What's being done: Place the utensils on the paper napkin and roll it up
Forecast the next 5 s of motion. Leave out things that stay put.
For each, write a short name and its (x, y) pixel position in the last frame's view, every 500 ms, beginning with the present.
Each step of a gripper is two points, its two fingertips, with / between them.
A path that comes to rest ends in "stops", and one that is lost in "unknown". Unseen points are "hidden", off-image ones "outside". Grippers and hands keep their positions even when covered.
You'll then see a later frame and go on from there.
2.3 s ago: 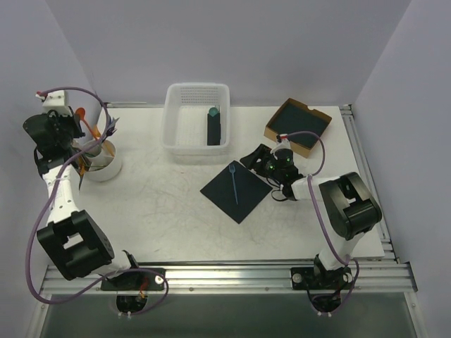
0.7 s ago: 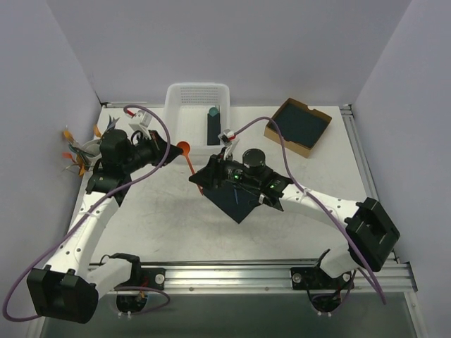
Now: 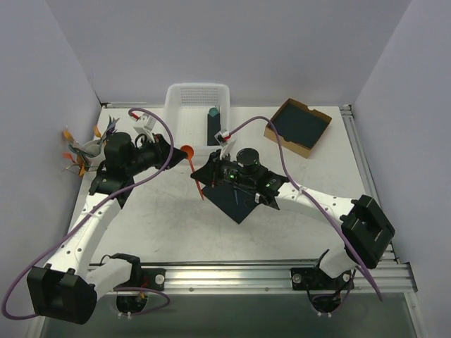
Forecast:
orange plastic spoon: (194, 170) (231, 173) (246, 179) (241, 180) stops
robot's left gripper: (184, 153)/(187, 153) (163, 149)/(182, 149) (160, 160)/(179, 157) (161, 159)/(180, 157) (161, 160)/(180, 158) (161, 161)/(180, 159) (147, 157)/(167, 153) (113, 145)/(133, 134) (80, 163)/(99, 144) (70, 189)/(83, 164) (77, 191)/(84, 172)
robot's right gripper: (192, 175)/(192, 175) (228, 175)/(229, 175) (247, 182)/(247, 182) (238, 183)/(238, 183) (236, 183)/(237, 183) (235, 182)/(238, 183) (235, 179)/(242, 180) (233, 163)/(241, 163) (237, 168)/(244, 168) (240, 164)/(248, 164) (242, 163)/(250, 163)

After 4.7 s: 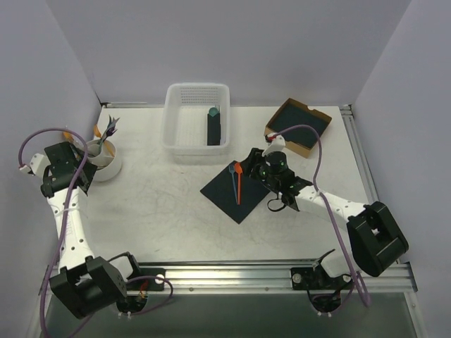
robot's left gripper: (80, 195)/(89, 174) (70, 189)/(75, 172) (64, 178)/(67, 168) (65, 172)/(67, 166) (68, 173)/(69, 167) (69, 173)/(71, 167) (70, 178)/(72, 172) (69, 175)/(72, 169) stops

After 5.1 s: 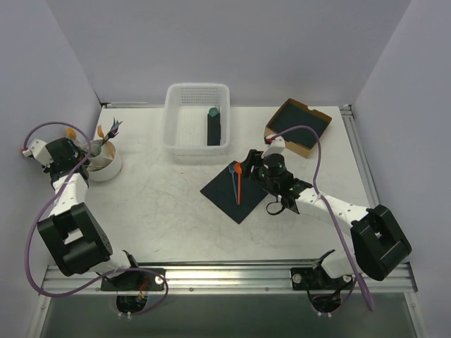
gold fork with dark handle: (81, 158) (82, 158) (84, 158) (84, 157) (83, 158) (83, 159) (83, 160) (83, 161) (92, 164) (103, 169) (109, 172)
robot's left gripper: (68, 172)/(71, 168) (68, 171)/(69, 170) (68, 160)/(68, 160) (60, 156)/(60, 156) (57, 154)/(57, 154) (65, 155)/(65, 155) (59, 159)/(59, 159) (58, 159)/(58, 159) (66, 160)/(66, 160) (81, 160)/(81, 160) (88, 163)/(88, 163)
robot's right gripper: (240, 165)/(252, 164) (240, 165)/(251, 164) (240, 165)/(251, 164) (240, 164)/(252, 164) (242, 163)/(253, 164) (242, 163)/(253, 164) (242, 164)/(252, 164) (241, 165)/(251, 165) (236, 167)/(247, 167) (230, 168)/(240, 167) (228, 170)/(237, 168)

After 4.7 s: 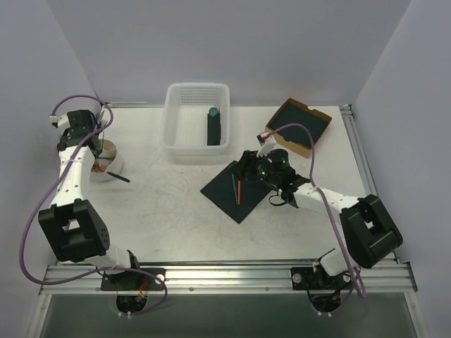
gold fork with dark handle: (106, 172) (111, 172) (114, 172) (117, 169) (123, 167) (127, 165) (131, 166) (132, 166) (132, 165) (132, 160) (130, 152)
white utensil holder: (104, 161) (104, 161) (104, 160) (107, 158) (113, 155) (122, 152) (128, 151) stops
robot's left gripper: (85, 162)/(85, 162) (89, 163)/(89, 163) (92, 163)/(92, 163) (95, 162)/(95, 162) (102, 157)/(102, 157) (108, 156)/(108, 156) (113, 157)/(113, 157) (113, 156)/(114, 155) (112, 160)/(123, 154) (104, 155)/(118, 146) (93, 159)/(113, 145)
robot's right gripper: (229, 169)/(239, 167) (227, 170)/(237, 168) (203, 187)/(213, 180) (158, 180)/(165, 167) (143, 179)/(148, 164) (139, 182)/(145, 166) (135, 173)/(140, 161) (138, 178)/(138, 177) (138, 178)/(138, 176) (138, 174)/(139, 172) (134, 167)/(135, 165)

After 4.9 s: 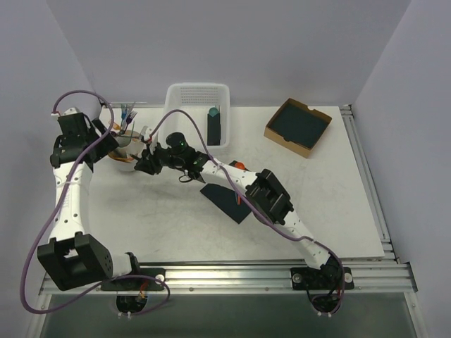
gold fork with dark handle: (130, 155) (130, 143) (132, 133) (140, 119) (146, 102) (147, 98) (148, 99) (149, 99) (149, 98) (151, 99) (159, 105)
iridescent purple fork: hidden hidden (133, 132) (141, 119) (147, 102) (148, 98) (149, 99) (150, 99) (150, 98) (147, 97) (133, 94)
robot's left gripper: (94, 158)/(114, 144) (86, 154)/(106, 138) (86, 150)/(105, 135) (101, 143)/(120, 132) (121, 129)/(133, 123) (133, 110)/(144, 116) (141, 106)/(148, 112) (146, 100)/(152, 106) (151, 95)/(155, 101) (155, 96)/(155, 96) (151, 99)/(151, 99)
robot's right gripper: (134, 167)/(135, 165) (133, 167)/(134, 166) (138, 154)/(139, 152) (145, 149)/(146, 148) (149, 129)/(149, 128) stops

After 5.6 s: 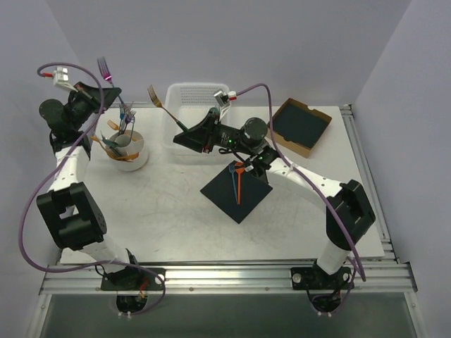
gold fork with dark handle: (170, 113) (194, 117) (237, 151) (244, 169) hidden hidden hidden hidden (233, 184) stops
iridescent purple fork: (115, 89) (116, 99) (131, 118) (135, 136) (143, 140) (144, 142) (145, 144) (146, 144) (146, 144) (143, 140) (142, 137)
robot's left gripper: (120, 88)/(120, 88) (121, 98)/(121, 98) (133, 117)/(133, 117) (138, 135)/(138, 135) (145, 138)/(145, 138) (147, 141)/(147, 141) (147, 141)/(147, 141) (149, 143)/(149, 143) (149, 143)/(149, 143) (146, 139)/(146, 139) (145, 136)/(145, 136)
robot's right gripper: (174, 141)/(175, 140) (195, 141)/(196, 140) (234, 168)/(236, 168) (244, 186)/(246, 185) (241, 196)/(243, 195) (241, 196)/(243, 195) (241, 198)/(243, 197) (238, 205)/(245, 201) (239, 199)/(245, 196) stops

